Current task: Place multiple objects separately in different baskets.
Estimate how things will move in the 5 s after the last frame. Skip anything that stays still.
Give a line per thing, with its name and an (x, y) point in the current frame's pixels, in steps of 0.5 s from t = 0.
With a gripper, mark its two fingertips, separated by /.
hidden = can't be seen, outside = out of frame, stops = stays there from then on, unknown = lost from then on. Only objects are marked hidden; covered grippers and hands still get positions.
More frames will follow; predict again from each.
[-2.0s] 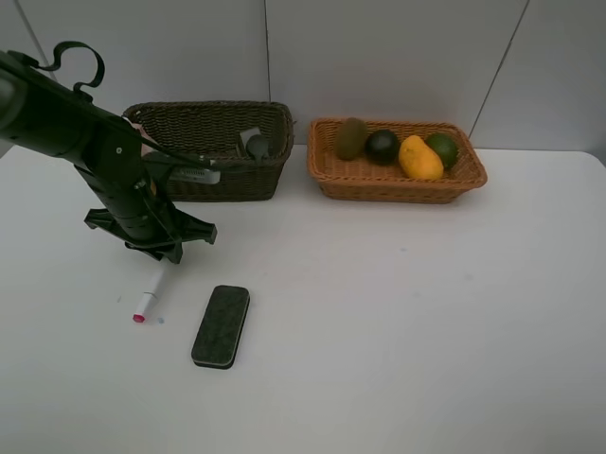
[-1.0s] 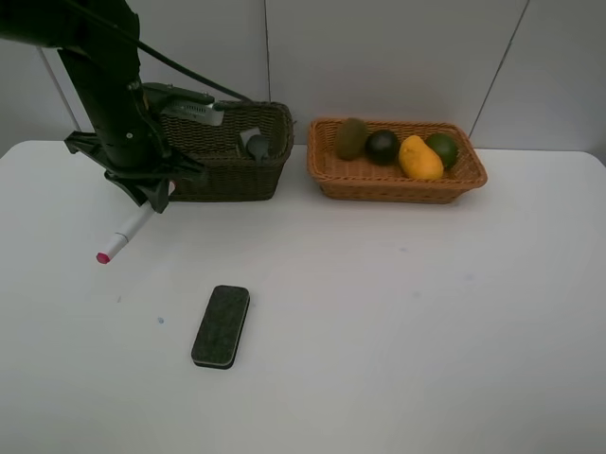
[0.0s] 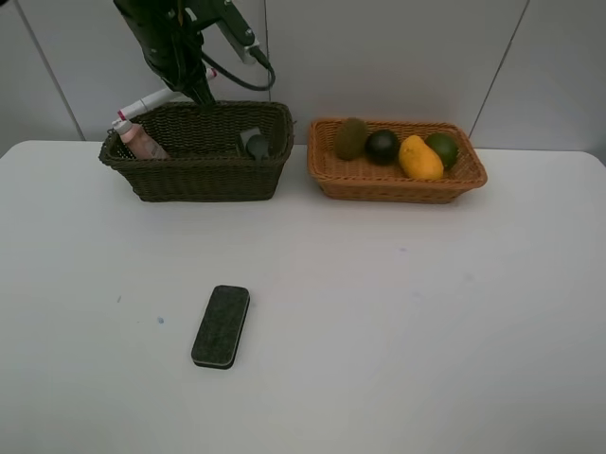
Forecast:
white marker with red cap: (168, 94) (196, 116) (199, 118) hidden hidden hidden hidden hidden hidden hidden hidden
black robot gripper: (197, 101)/(208, 110) (221, 130)/(229, 139) (223, 131)/(231, 142) (213, 126)/(234, 145) (213, 126)/(234, 145) (191, 101)/(221, 124) (181, 137)/(225, 157) (179, 207)/(239, 220) (189, 268)/(257, 272) (187, 302)/(253, 309) (190, 312)/(252, 323)

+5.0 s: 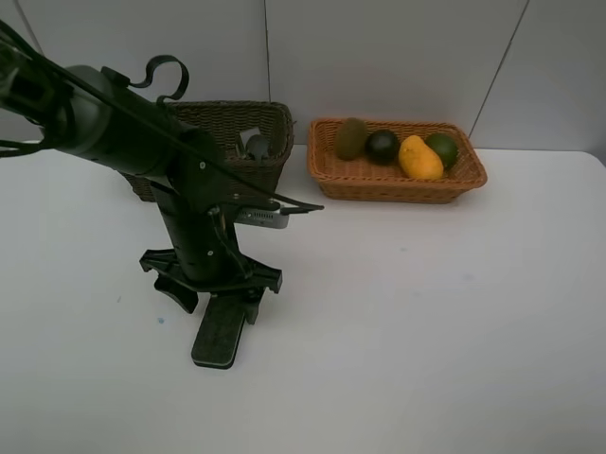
black board eraser: (221, 326) (221, 326) (220, 326) (220, 326) (220, 326) (216, 292) (200, 225) (169, 110) (176, 103) (187, 117) (190, 131)
black robot gripper: (190, 312)/(252, 323) (193, 312)/(253, 325) (196, 314)/(249, 325) (201, 319)/(242, 325) (201, 319)/(241, 325) (197, 285)/(237, 293) (187, 219)/(224, 230) (169, 105)/(196, 119) (188, 105)/(207, 119) (203, 119)/(218, 131) (197, 115)/(216, 130)

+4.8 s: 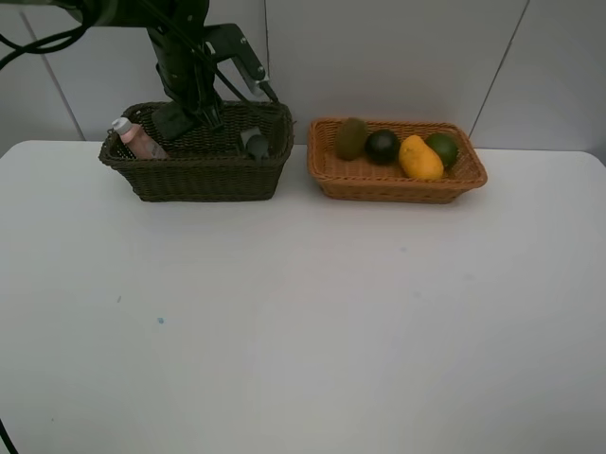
black board eraser: (184, 114) (200, 155) stops
black robot gripper: (200, 116)/(215, 130) (193, 114)/(217, 131) (192, 113)/(217, 131) (154, 90)/(174, 110) (115, 67)/(131, 88) outside outside outside outside outside outside

